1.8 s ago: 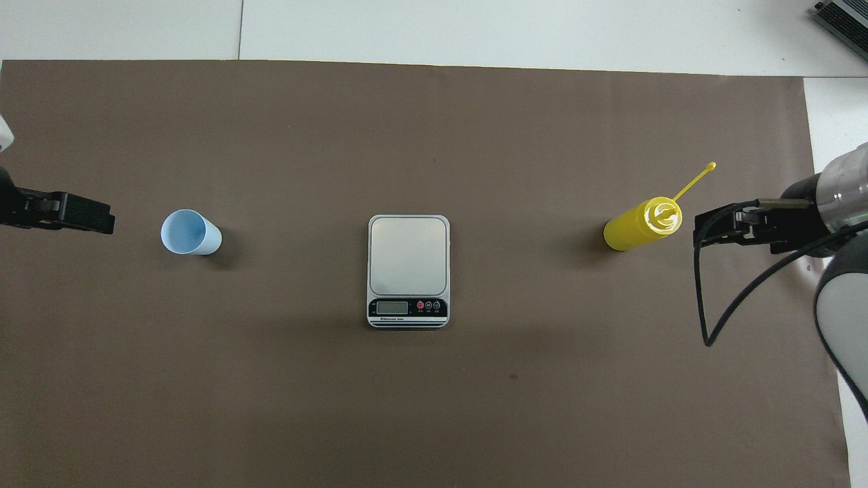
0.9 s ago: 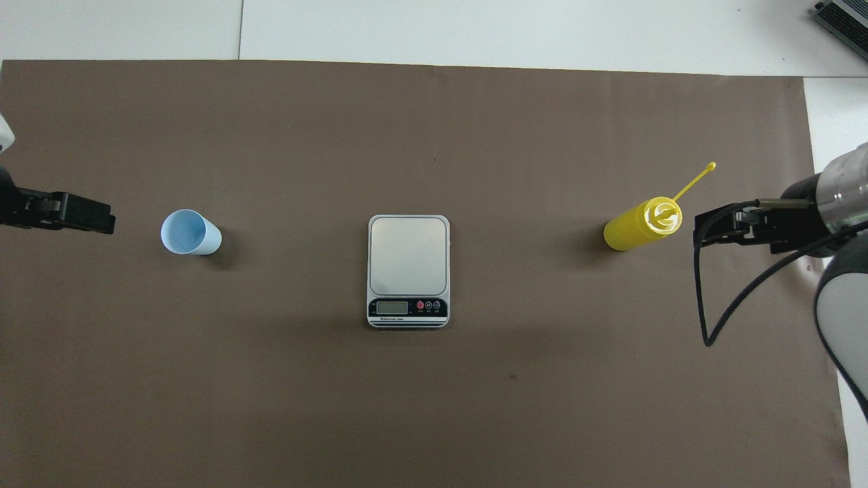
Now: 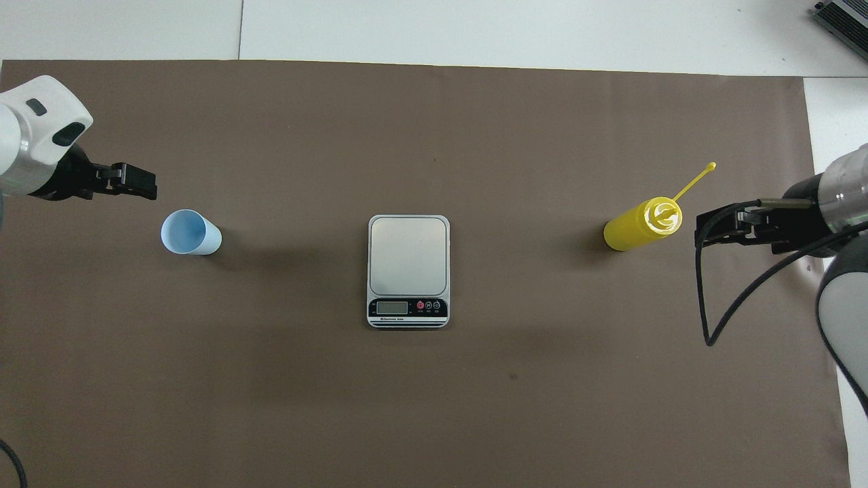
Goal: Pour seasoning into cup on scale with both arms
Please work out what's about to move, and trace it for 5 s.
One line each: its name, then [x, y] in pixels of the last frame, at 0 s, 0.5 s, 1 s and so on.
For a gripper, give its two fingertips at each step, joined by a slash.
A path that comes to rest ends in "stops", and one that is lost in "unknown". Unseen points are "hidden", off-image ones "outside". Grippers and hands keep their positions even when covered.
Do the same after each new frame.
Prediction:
light blue cup: [193, 233] [193, 233] [193, 233] [193, 233] [193, 231] [189, 210] [268, 207] [331, 222] [397, 243] [403, 244] [407, 236]
robot's left gripper: [148, 190]/[87, 190] [156, 208]/[102, 215] [177, 224]/[127, 237] [183, 233]/[135, 247] [189, 239]/[173, 244] [166, 214]/[164, 214] [251, 208]/[250, 209] [342, 223]/[340, 223] [392, 247]/[390, 247] [386, 242]/[384, 242] [394, 232]/[385, 232]

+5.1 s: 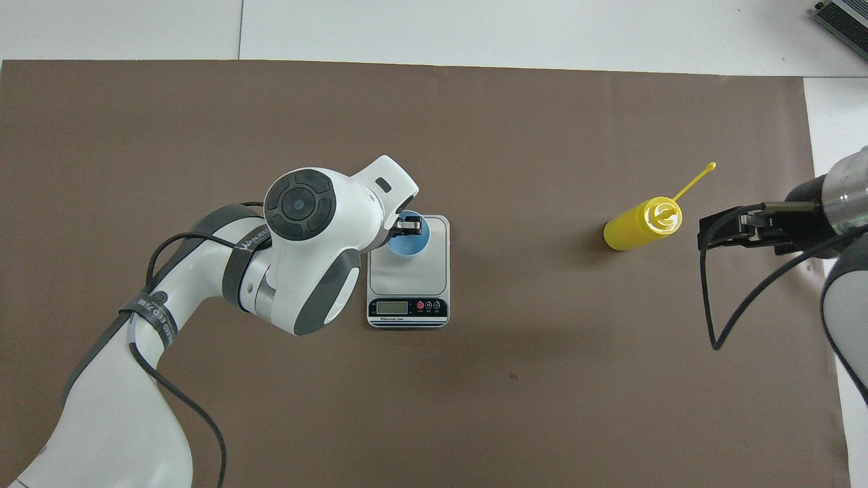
yellow squeeze bottle: [643, 224] [643, 224] [643, 224] [643, 224] [643, 224] [643, 224] [643, 224] [643, 224] [642, 223] [640, 218] [621, 203]
robot's left gripper: [400, 226]/[383, 226] [385, 215]/[333, 218] [286, 193]/[228, 201] [164, 217]/[95, 217] [126, 237]/[51, 236] [128, 237]/[53, 237] [110, 236]/[34, 238] stops
robot's right gripper: [776, 245]/[704, 241] [779, 248]/[707, 236] [791, 255]/[730, 215] [792, 258]/[755, 203] [780, 257]/[754, 204] [736, 261]/[719, 209] [690, 258]/[680, 209] [671, 252]/[666, 202] [638, 247]/[635, 197] [630, 238]/[629, 198] [620, 221]/[620, 193]

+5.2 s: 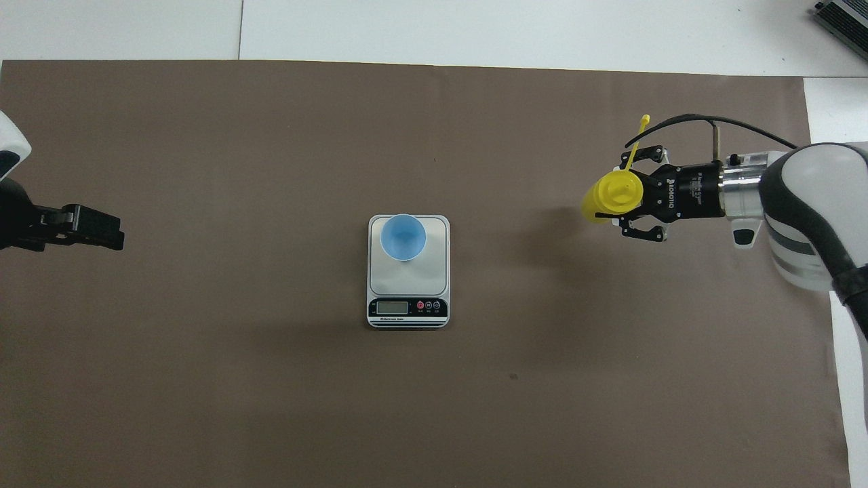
yellow squeeze bottle: [612, 197] [522, 189] [475, 203] [472, 201] [471, 188] [477, 181] [477, 180] [480, 173] [477, 177] [491, 177] [546, 168]
robot's right gripper: [593, 213]/[593, 183] [518, 208]/[519, 178] [470, 225]/[467, 195] [467, 220]/[460, 192] [474, 200]/[461, 175] [480, 193]/[463, 169] [485, 182]/[468, 161] [485, 186]/[468, 166] [480, 187]/[463, 167] [481, 193]/[467, 170] [535, 184]/[530, 156]

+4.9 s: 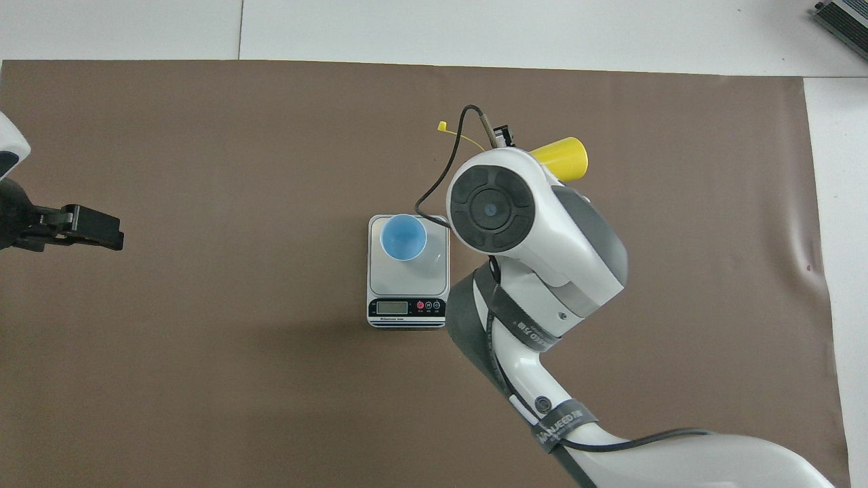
yellow squeeze bottle: [534, 168] [583, 169] [647, 173] [665, 195] [662, 214] [656, 227] stops
robot's right gripper: [521, 185]/[513, 157] [580, 187]/[577, 157] [634, 189]/[636, 161] [647, 209]/[650, 183] [646, 227]/[647, 202] [640, 253]/[641, 213] [664, 267]/[660, 219] [698, 248]/[694, 198] [744, 254]/[732, 200] [746, 280]/[714, 228] [726, 289]/[673, 252]

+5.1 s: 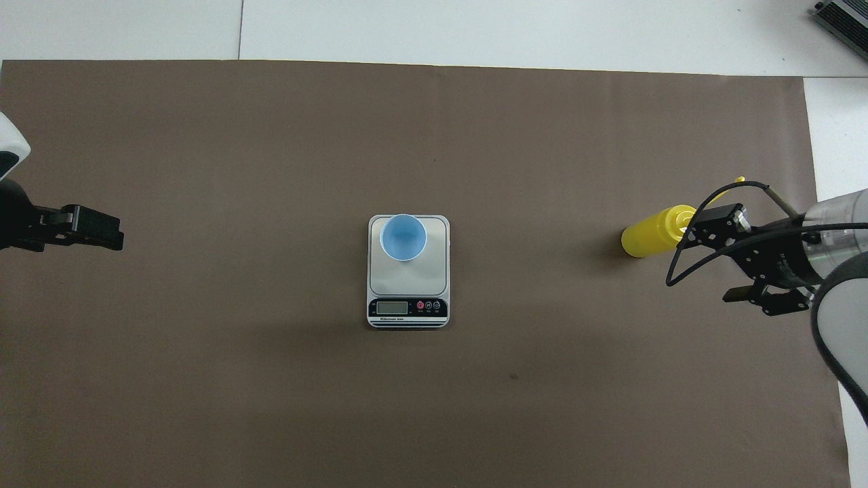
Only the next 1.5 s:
robot's right gripper: [730, 285]/[673, 255] [777, 242]/[705, 227] [787, 225]/[712, 218] [785, 228]/[712, 229]

